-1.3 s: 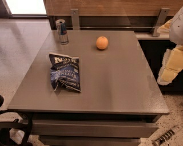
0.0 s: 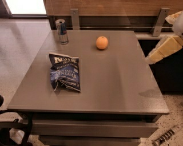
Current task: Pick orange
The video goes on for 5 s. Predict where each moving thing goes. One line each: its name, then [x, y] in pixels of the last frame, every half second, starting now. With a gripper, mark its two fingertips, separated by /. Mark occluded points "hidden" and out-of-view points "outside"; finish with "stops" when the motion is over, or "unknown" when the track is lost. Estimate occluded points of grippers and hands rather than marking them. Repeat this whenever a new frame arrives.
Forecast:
robot gripper: [148, 61]/[166, 19] [133, 54]/[157, 19] [124, 47]/[150, 17] [118, 46]/[143, 18] [112, 45]/[135, 18] [102, 47]/[124, 24] [98, 48]/[118, 30] [97, 49]/[118, 34] [96, 48]/[117, 35] [93, 48]/[112, 36] [94, 45]/[100, 38]

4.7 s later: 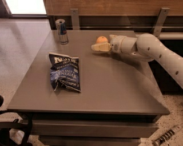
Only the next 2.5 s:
orange: [102, 43] [102, 43] [101, 43] [101, 42] [100, 42] [101, 34]
robot gripper: [92, 47]/[110, 36] [94, 45]/[99, 38] [94, 44]/[98, 39] [94, 44]/[97, 39] [93, 43]/[96, 38] [94, 36]/[98, 30]

